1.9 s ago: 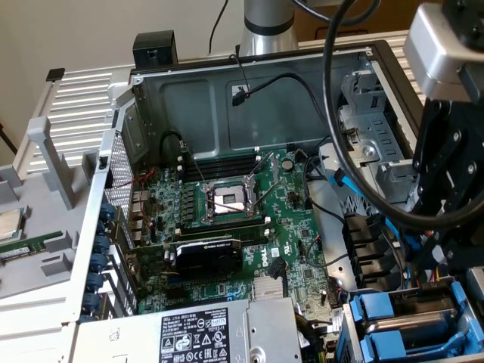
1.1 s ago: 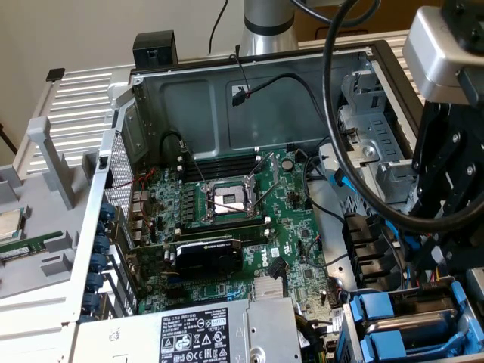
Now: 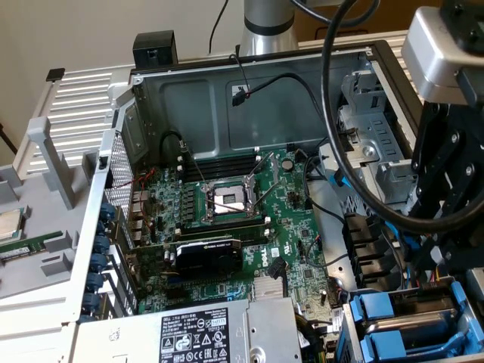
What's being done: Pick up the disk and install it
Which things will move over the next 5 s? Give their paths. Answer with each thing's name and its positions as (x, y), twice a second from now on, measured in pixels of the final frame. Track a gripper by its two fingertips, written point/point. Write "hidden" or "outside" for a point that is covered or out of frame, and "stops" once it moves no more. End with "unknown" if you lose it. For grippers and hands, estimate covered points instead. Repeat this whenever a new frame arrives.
black robot gripper: (399, 239)/(427, 290) (401, 243)/(423, 283) (405, 254)/(413, 266) (405, 256)/(410, 263) (405, 256)/(410, 262) (405, 256)/(409, 261) (405, 255)/(409, 260) (405, 254)/(408, 258) (405, 252)/(408, 257) (407, 252)/(411, 257) (409, 253)/(413, 257)

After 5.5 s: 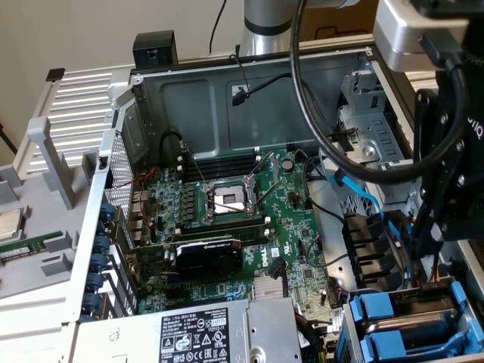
black robot gripper: (412, 253)/(416, 258) (413, 253)/(417, 258) (413, 253)/(417, 258) (412, 253)/(416, 258) (410, 253)/(414, 258) (409, 254)/(413, 258) (410, 258)/(414, 263) (411, 265)/(415, 270) (411, 271)/(415, 276) (409, 275)/(413, 280) (407, 278)/(411, 282)

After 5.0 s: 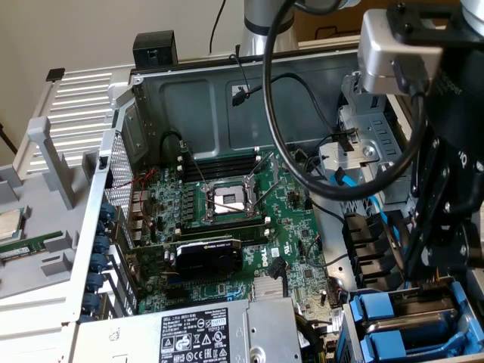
black robot gripper: (407, 278)/(411, 282) (407, 279)/(411, 283) (409, 280)/(412, 285) (410, 282)/(413, 286) (410, 283)/(414, 288) (410, 286)/(414, 290) (411, 288)/(414, 293) (409, 290)/(413, 294) stops

